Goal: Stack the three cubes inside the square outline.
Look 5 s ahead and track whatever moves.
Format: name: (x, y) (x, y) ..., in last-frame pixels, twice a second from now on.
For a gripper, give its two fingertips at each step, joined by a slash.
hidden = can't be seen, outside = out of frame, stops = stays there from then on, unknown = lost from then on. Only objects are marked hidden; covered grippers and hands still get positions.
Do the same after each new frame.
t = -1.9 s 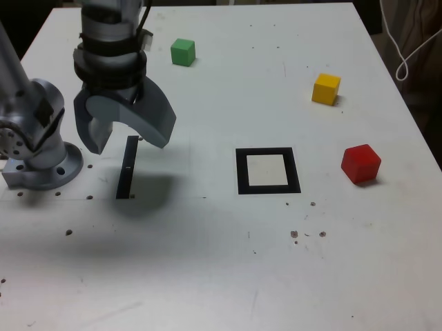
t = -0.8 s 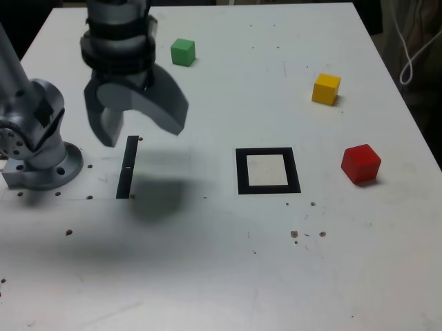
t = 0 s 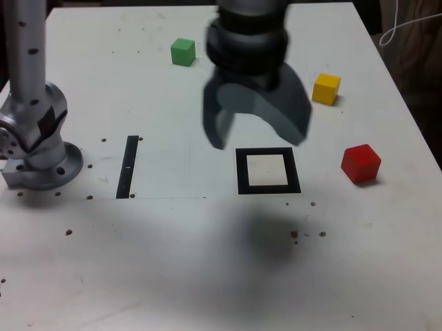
red cube: (361, 164) (361, 164) (361, 164) (361, 164) (361, 164) (362, 165) (359, 166) (327, 134) (253, 112) (260, 146) (265, 152)
gripper: (296, 154)/(226, 135) (346, 163)/(285, 128) (362, 170)/(320, 120) (374, 188)/(340, 141) (373, 184)/(344, 145) (358, 181)/(345, 166) (350, 183)/(343, 177) (320, 152)/(311, 146) (252, 130)/(242, 128) (261, 163)/(251, 163) (284, 179)/(250, 179)

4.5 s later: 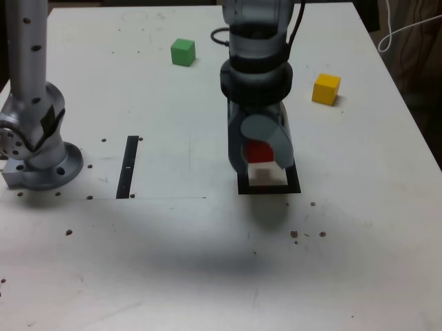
red cube: (260, 146) (265, 152) (269, 159) (273, 165) stops
yellow cube: (326, 89) (326, 89) (326, 89) (326, 89) (326, 89) (326, 89) (326, 89) (325, 89) (324, 88) (318, 96) (309, 108)
gripper: (261, 163)/(251, 163) (284, 179)/(250, 179) (310, 174)/(251, 173) (320, 119)/(260, 113) (340, 76)/(287, 59) (368, 86)/(321, 65) (351, 104)/(312, 84) (331, 104)/(316, 96) (325, 100)/(316, 96) (321, 95)/(312, 92) (309, 118)/(298, 115)

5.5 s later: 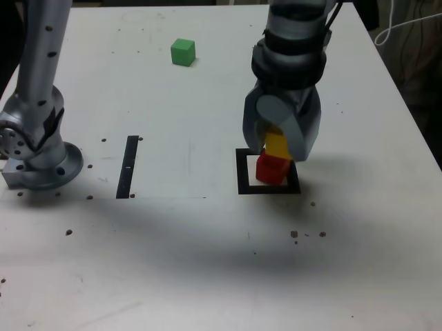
yellow cube: (281, 141) (274, 155) (273, 150) (272, 148) stops
gripper: (280, 152)/(270, 148) (274, 165)/(262, 160) (279, 165)/(261, 156) (310, 166)/(252, 138) (273, 80)/(215, 60) (230, 22)/(178, 6) (204, 34)/(156, 18) (203, 48)/(163, 37) (197, 59)/(167, 51) (188, 63)/(169, 57) (181, 60)/(172, 58)

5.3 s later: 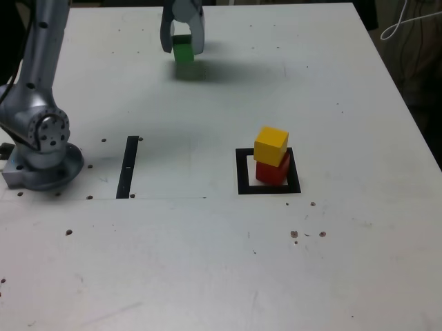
green cube: (183, 48) (208, 23) (239, 35) (258, 61) (263, 90) (262, 115) (268, 124) (272, 128) stops
gripper: (184, 53)/(176, 51) (208, 30)/(199, 27) (241, 39)/(231, 37) (261, 71)/(250, 68) (260, 99)/(249, 95) (262, 122)/(249, 117) (276, 134)/(256, 126) (311, 151)/(255, 125) (324, 122)/(256, 99) (250, 88)/(181, 69) (177, 121)/(112, 99)

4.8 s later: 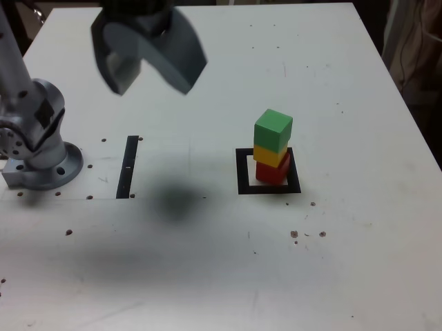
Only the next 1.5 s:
gripper: (193, 108)/(128, 84) (159, 143)/(97, 122) (152, 152)/(90, 133) (150, 156)/(89, 135)

